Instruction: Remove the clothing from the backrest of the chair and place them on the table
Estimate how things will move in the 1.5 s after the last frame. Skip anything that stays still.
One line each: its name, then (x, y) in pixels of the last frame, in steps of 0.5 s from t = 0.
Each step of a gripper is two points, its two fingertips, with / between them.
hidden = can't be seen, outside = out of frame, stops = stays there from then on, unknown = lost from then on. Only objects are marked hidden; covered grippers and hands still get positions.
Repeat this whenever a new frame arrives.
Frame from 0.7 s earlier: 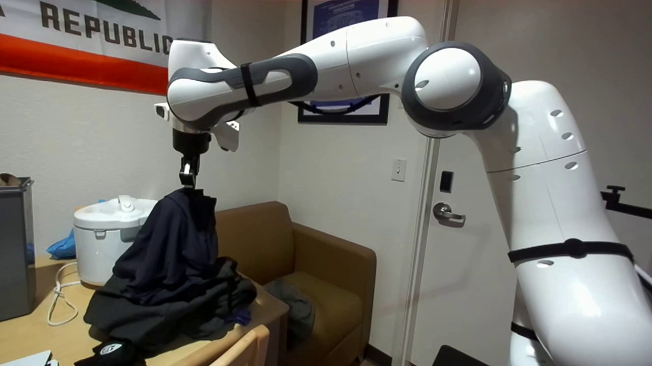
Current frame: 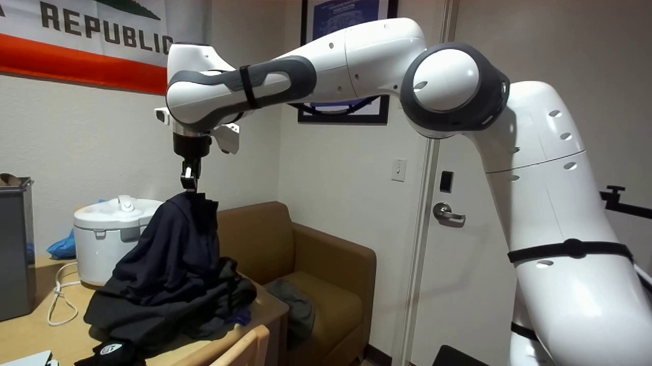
navy blue garment: (175, 253) (183, 277) stops
gripper: (192, 196)/(191, 197) (192, 192)/(190, 200) (192, 165)/(187, 183) (207, 123)/(204, 141)

